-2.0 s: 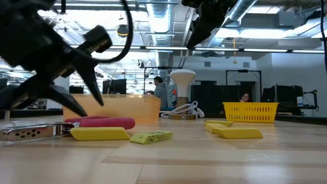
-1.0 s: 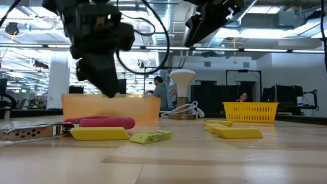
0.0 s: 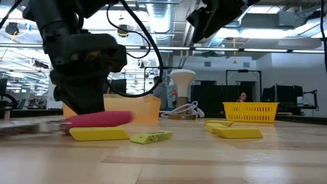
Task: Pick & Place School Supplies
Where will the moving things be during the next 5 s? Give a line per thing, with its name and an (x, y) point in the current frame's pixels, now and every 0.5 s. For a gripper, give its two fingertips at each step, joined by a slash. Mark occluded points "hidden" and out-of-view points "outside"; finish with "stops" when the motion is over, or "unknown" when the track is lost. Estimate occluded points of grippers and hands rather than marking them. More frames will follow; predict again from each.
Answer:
can opener with red handles: (65, 124) (94, 56) (117, 2) hidden hidden hidden hidden hidden hidden hidden hidden
robot's left gripper: (95, 138)/(98, 137) (131, 79)/(131, 79) outside outside outside outside outside outside outside outside outside
robot's right gripper: (205, 37)/(195, 42) (197, 34)/(189, 39) (168, 4)/(162, 11) outside outside outside outside outside outside outside outside

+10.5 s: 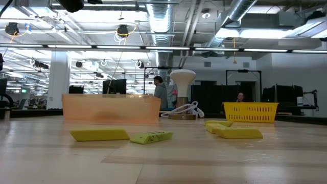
can opener with red handles: hidden (188, 7) (206, 56) (227, 87) (230, 87) (230, 81) (236, 77) (243, 80) (247, 90) (249, 99) (246, 100)
robot's left gripper: outside outside outside (135, 4)/outside (134, 3)/outside (134, 3)/outside (134, 3)/outside (134, 1)/outside outside stops
robot's right gripper: outside (202, 3)/(202, 5) (225, 62)/(225, 63) (248, 88)/(249, 89) (251, 89)/(252, 89) (249, 79)/(250, 81) (251, 65)/(252, 67) (272, 73)/(274, 74) (279, 84)/(281, 85) (267, 94)/(268, 95) (257, 97)/(259, 99)

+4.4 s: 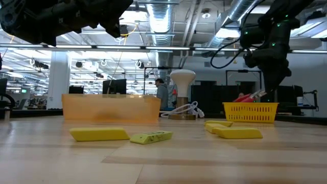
can opener with red handles: (249, 98) (246, 100) (244, 104) (244, 109) hidden hidden hidden hidden hidden hidden hidden
yellow plastic basket: (250, 112) (246, 112) stops
robot's left gripper: outside outside outside outside outside outside outside outside (121, 3)/(121, 2) (122, 18)/(122, 18) (122, 20)/(121, 19)
robot's right gripper: (268, 92)/(269, 93) (259, 98)/(260, 99) (256, 97)/(258, 98) (255, 95)/(262, 100) (231, 51)/(235, 60) outside/(221, 1) (194, 38)/(187, 48) (157, 19)/(156, 20) (145, 18)/(145, 18) (181, 124)/(181, 124) (194, 88)/(194, 88)

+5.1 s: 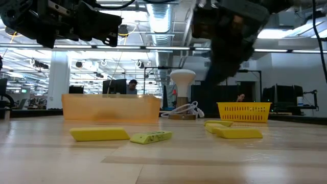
robot's left gripper: (121, 20)/(121, 20) (121, 21)/(121, 21) (121, 21)/(121, 21) (121, 21)/(121, 21) (119, 21)/(119, 20) (118, 25)/(118, 25) (115, 23)/(115, 23) stops
robot's right gripper: (205, 91)/(205, 91) (221, 112)/(221, 112) (219, 115)/(219, 115) (214, 113)/(214, 113) (191, 94)/(191, 94) (211, 111)/(211, 111) (217, 114)/(223, 122) (209, 113)/(216, 121) (209, 114)/(216, 122) (219, 125)/(226, 132) (208, 105)/(214, 113)

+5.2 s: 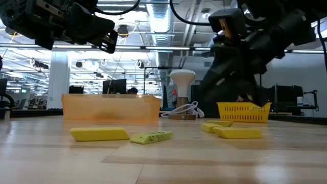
yellow eraser: (213, 128) (213, 128) (213, 128) (213, 128) (213, 127) (206, 128) stops
robot's left gripper: (114, 25)/(114, 25) (114, 26)/(113, 26) (113, 28)/(113, 28) (113, 30)/(112, 30) (111, 29)/(111, 29) (109, 28)/(108, 27) (112, 29)/(112, 29) (127, 44)/(123, 41) stops
robot's right gripper: (201, 91)/(206, 100) (201, 116)/(207, 125) (207, 123)/(213, 131) (215, 129)/(221, 137) (222, 134)/(229, 141) (236, 142)/(242, 149) (219, 107)/(224, 113) (208, 100)/(213, 104) (219, 113)/(224, 115) (213, 110)/(218, 113) (218, 118)/(223, 121)

